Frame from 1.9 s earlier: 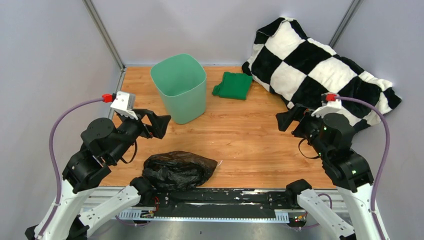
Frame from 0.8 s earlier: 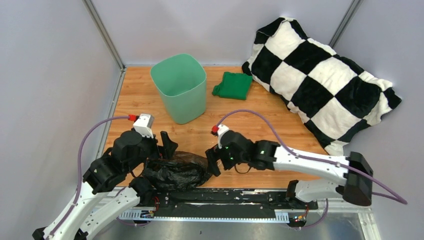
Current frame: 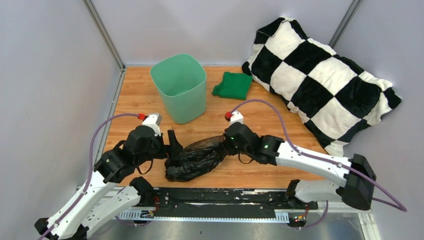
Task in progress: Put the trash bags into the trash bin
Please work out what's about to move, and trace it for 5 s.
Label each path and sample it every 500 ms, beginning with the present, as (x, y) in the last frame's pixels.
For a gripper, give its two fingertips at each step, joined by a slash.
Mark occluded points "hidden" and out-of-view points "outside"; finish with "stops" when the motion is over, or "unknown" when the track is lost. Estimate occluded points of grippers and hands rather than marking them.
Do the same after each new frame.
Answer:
black trash bag: (195, 159) (212, 150) (235, 135) (244, 144) (247, 154) (246, 158) (246, 158) (246, 158) (244, 156) (227, 154) (223, 154)
robot's left gripper: (164, 146)/(182, 146) (175, 142)/(191, 144) (180, 139)/(193, 138) (186, 150)/(198, 146) (194, 155)/(204, 151) (201, 155)/(212, 154) (210, 149)/(221, 151) (217, 148)/(227, 151) (223, 145)/(224, 145) (200, 146)/(200, 146) (196, 148)/(196, 148)
robot's right gripper: (225, 145)/(225, 145) (238, 140)/(238, 140) (254, 121)/(254, 121) (246, 161)/(246, 161) (231, 185)/(243, 177) (236, 167)/(251, 161) (267, 147)/(283, 149) (265, 158)/(280, 161) (266, 158)/(269, 159) (254, 152)/(263, 153) (247, 159)/(254, 160)

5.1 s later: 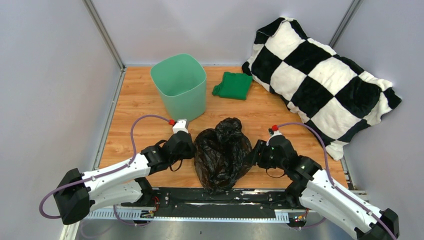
black trash bag: (223, 154) (230, 133) (233, 128) (231, 138) (232, 145) (230, 145) (226, 136) (224, 149) (224, 153) stops
robot's left gripper: (196, 148)/(196, 148) (210, 119)/(210, 119) (211, 80)/(211, 80) (196, 137)/(196, 137) (198, 140)/(198, 140) (196, 132)/(196, 132) (200, 143)/(200, 143) (197, 135)/(197, 135) (204, 125)/(204, 125) (213, 118)/(213, 118) (206, 117)/(211, 120)
robot's right gripper: (245, 158)/(251, 160) (251, 107)/(251, 107) (270, 91)/(270, 91) (263, 141)/(263, 141) (262, 142)/(262, 142) (269, 122)/(269, 122) (264, 147)/(264, 147) (267, 139)/(267, 139) (269, 137)/(286, 130) (228, 144)/(242, 129) (229, 122)/(229, 122)

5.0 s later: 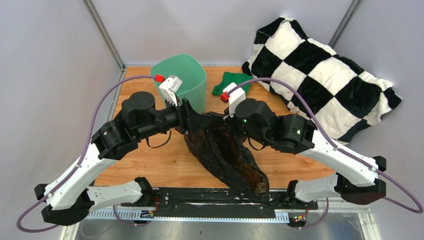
black trash bag: (226, 154) (220, 153) (210, 152) (202, 139) (198, 122) (197, 89) (186, 70) (176, 73) (174, 80) (179, 84) (178, 85)
robot's left gripper: (204, 118)/(211, 121) (192, 139)/(203, 143) (185, 149)/(199, 152) (182, 149)/(192, 151) (180, 113)/(180, 113) (170, 46)/(170, 46) (150, 28)/(150, 28) (139, 33)/(139, 33) (137, 44)/(137, 44) (141, 42)/(141, 42) (142, 42)/(142, 42)
robot's right gripper: (228, 121)/(228, 121) (218, 112)/(218, 112) (214, 105)/(214, 105) (214, 101)/(214, 101) (219, 85)/(219, 85) (212, 32)/(212, 32) (180, 25)/(180, 25) (170, 22)/(170, 22) (162, 43)/(182, 27) (226, 73)/(245, 66) (215, 95)/(230, 94)

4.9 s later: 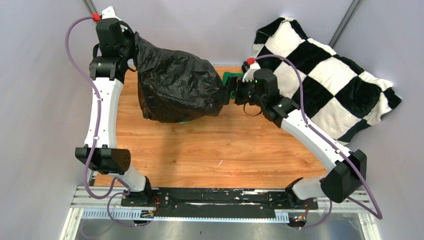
black trash bag: (178, 85) (174, 79) (167, 72) (160, 75) stops
robot's left gripper: (142, 42)/(142, 42) (143, 41)/(143, 41) (131, 21)/(131, 21) (135, 23)/(135, 23) (139, 27)/(139, 27) (137, 27)/(137, 27) (140, 27)/(140, 27) (142, 27)/(142, 27) (145, 30)/(145, 30) stops
robot's right gripper: (216, 95)/(231, 93) (209, 79)/(209, 79) (184, 48)/(184, 48) (180, 73)/(189, 71) (180, 68)/(193, 63) (190, 71)/(205, 65) (174, 57)/(184, 52) (179, 76)/(187, 72) (182, 67)/(196, 60) (190, 103)/(202, 97) (191, 99)/(191, 99)

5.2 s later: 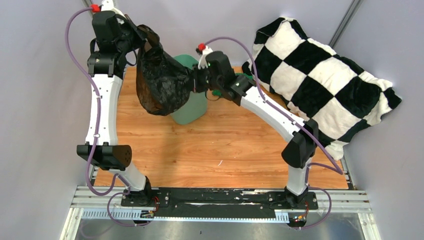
black trash bag: (162, 76) (162, 72) (163, 73) (165, 75) (172, 79) (186, 92) (195, 105) (194, 106) (195, 104) (197, 102) (197, 100)
green trash bin: (182, 89) (185, 89) (185, 89) (185, 89) (186, 94) (194, 108) (206, 120) stops
robot's left gripper: (146, 33)/(146, 33) (148, 41)/(148, 41) (151, 45)/(151, 45) (156, 51)/(156, 51) (165, 59)/(165, 59) (178, 60)/(178, 60) (185, 72)/(185, 72) (186, 71)/(186, 71) (182, 66)/(182, 66) (181, 64)/(181, 64) (171, 71)/(182, 69)
robot's right gripper: (186, 86)/(186, 86) (186, 80)/(186, 80) (183, 72)/(193, 70) (194, 68)/(209, 63) (205, 82)/(210, 80) (221, 90)/(221, 90) (227, 113)/(238, 110) (229, 100)/(245, 92) (197, 110)/(205, 93) (200, 102)/(201, 101) (215, 93)/(215, 93)

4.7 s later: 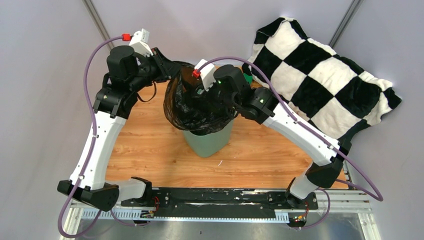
black trash bag: (197, 101) (196, 99) (198, 98) (199, 99) (200, 99) (200, 99) (203, 108) stops
robot's left gripper: (179, 66)/(181, 66) (163, 81)/(180, 80) (158, 101)/(172, 101) (173, 108)/(173, 108) (173, 109)/(174, 109) (172, 113)/(172, 113) (170, 125)/(170, 125) (171, 127)/(171, 127) (174, 124)/(174, 124) stops
robot's right gripper: (208, 95)/(208, 95) (220, 86)/(220, 86) (225, 86)/(225, 86) (237, 85)/(242, 83) (230, 101)/(245, 93) (242, 98)/(242, 98) (253, 112)/(253, 112) (245, 116)/(256, 112) (230, 116)/(241, 104) (210, 120)/(221, 108) (213, 118)/(213, 118)

